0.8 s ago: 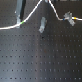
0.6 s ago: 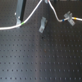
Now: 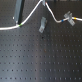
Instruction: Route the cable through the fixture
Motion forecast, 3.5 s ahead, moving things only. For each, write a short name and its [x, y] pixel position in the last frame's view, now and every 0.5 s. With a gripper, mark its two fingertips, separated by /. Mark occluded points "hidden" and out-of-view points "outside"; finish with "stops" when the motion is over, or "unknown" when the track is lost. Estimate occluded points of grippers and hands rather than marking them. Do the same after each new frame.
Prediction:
white cable with colored bands: [40, 17] [40, 18] [40, 19] [40, 20] [40, 20] [40, 20] [40, 20] [41, 21]
robot gripper: [44, 5]/[44, 2] [43, 9]/[43, 6] [42, 12]/[42, 9] [40, 14]/[40, 11] [39, 16]/[39, 13] [38, 18]/[38, 15] [37, 18]/[38, 16] [38, 20]/[39, 17]

